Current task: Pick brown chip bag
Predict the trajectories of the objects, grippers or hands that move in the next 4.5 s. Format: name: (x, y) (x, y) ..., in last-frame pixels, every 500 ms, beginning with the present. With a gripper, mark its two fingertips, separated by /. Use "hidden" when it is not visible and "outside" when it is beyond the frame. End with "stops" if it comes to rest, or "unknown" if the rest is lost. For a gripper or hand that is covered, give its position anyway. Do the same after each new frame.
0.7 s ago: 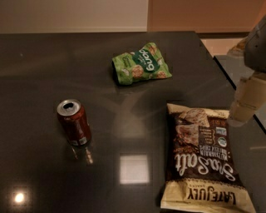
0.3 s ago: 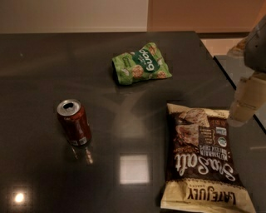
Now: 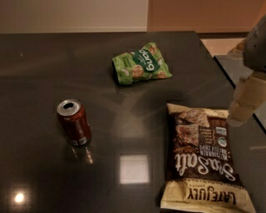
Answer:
brown chip bag: (204, 157) (204, 157) (204, 157) (204, 157) (204, 157) (204, 158) (204, 158) (201, 151) (198, 144) (198, 131)
robot gripper: (232, 124)/(228, 56) (225, 132)/(223, 68) (216, 140)/(217, 80) (207, 147)/(212, 92) (198, 154)/(206, 104) (195, 152)/(202, 113) (191, 150)/(197, 121) (191, 136)/(194, 118) (190, 122)/(192, 114) (190, 107)/(191, 99)

